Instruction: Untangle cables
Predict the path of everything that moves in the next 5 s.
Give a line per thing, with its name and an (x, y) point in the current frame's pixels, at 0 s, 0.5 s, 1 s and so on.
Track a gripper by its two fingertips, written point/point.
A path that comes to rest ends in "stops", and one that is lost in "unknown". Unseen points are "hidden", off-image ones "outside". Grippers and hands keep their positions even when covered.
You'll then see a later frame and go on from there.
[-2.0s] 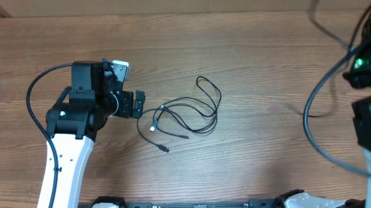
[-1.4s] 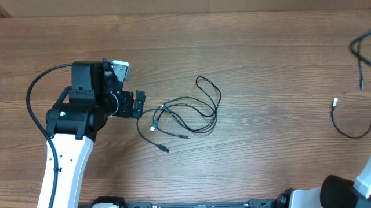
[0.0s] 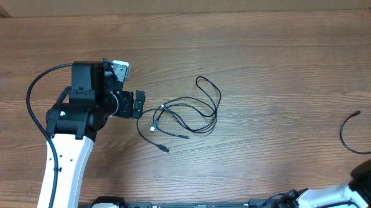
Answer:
black cable with silver plugs: (190, 108) (190, 108) (190, 108) (190, 108) (190, 108) (190, 108) (190, 108) (193, 104) (207, 86) (221, 68) (224, 105)
thin black USB cable: (175, 122) (175, 122) (175, 122) (175, 122) (175, 122) (175, 122) (175, 122) (178, 119) (191, 106) (204, 94) (209, 111)
robot's right gripper: outside outside outside (327, 61)/(346, 80) (257, 63)/(279, 72) (217, 94)/(240, 98) (197, 107)/(219, 110) (206, 102)/(208, 102) (212, 90)/(212, 90) (228, 47)/(228, 47) (229, 39)/(239, 40)

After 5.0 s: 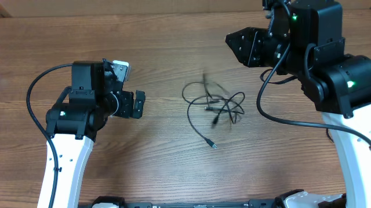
black cable with silver plugs: (224, 105) (238, 94) (238, 94) (238, 94) (238, 94) (236, 92) (255, 76) (289, 52) (324, 27) (341, 53) (354, 93)
thin black USB cable: (209, 111) (212, 105) (212, 105) (212, 105) (212, 105) (211, 106) (210, 105) (210, 103) stops
robot's right gripper: (229, 39)/(239, 40) (227, 59)/(260, 61) (223, 67)/(253, 66) (245, 72)/(272, 63) (241, 85)/(257, 72) (246, 83)/(246, 83) (249, 45)/(249, 45) outside outside outside outside

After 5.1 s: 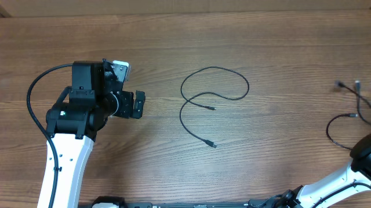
thin black USB cable: (210, 101) (210, 101) (210, 101) (210, 101) (210, 101) (210, 101) (207, 100) (203, 98) (233, 69) (272, 33) (315, 31)
robot's right gripper: outside (359, 56)/outside (293, 56)/(309, 68) (252, 71)/(271, 84) (233, 88)/(253, 100) (232, 84)/(251, 97) (223, 77)/(239, 89) (227, 85)/(227, 85) (237, 57)/(237, 57) outside outside

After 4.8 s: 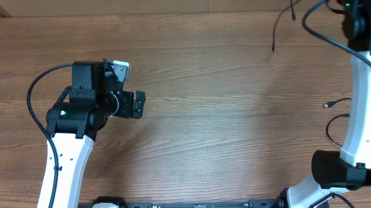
thin black USB cable: (296, 12) (344, 61) (322, 30) (340, 58) (341, 61) stops
robot's left gripper: (114, 92)/(145, 98) (114, 92)/(145, 98) (114, 92)/(145, 98) (114, 92)/(145, 98) (114, 92)/(145, 98) (114, 92)/(145, 98) (114, 92)/(145, 98) (114, 92)/(145, 98) (114, 92)/(145, 98) (112, 93)/(143, 100) (115, 100)/(147, 110)
robot's right gripper: outside outside outside outside outside (354, 2)/outside (259, 42)/(291, 50) (228, 55)/(259, 59) stops

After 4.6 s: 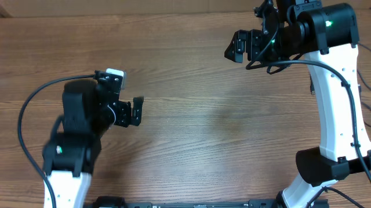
robot's left gripper: (111, 91)/(143, 99) (116, 101)/(148, 111) (111, 112)/(142, 118) (108, 121)/(138, 123) stops
robot's right gripper: (228, 55)/(258, 59) (228, 55)/(258, 59) (228, 55)/(258, 59) (228, 55)/(258, 58) (228, 55)/(258, 59) (228, 55)/(258, 58) (230, 47)/(261, 50) (244, 39)/(279, 41) (249, 67)/(282, 66) (256, 97)/(286, 95) (257, 108)/(285, 105)

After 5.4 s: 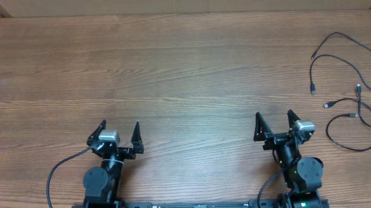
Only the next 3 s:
robot's right gripper: (259, 113)/(288, 111) (268, 115)/(297, 115) (263, 118)/(294, 113) stops

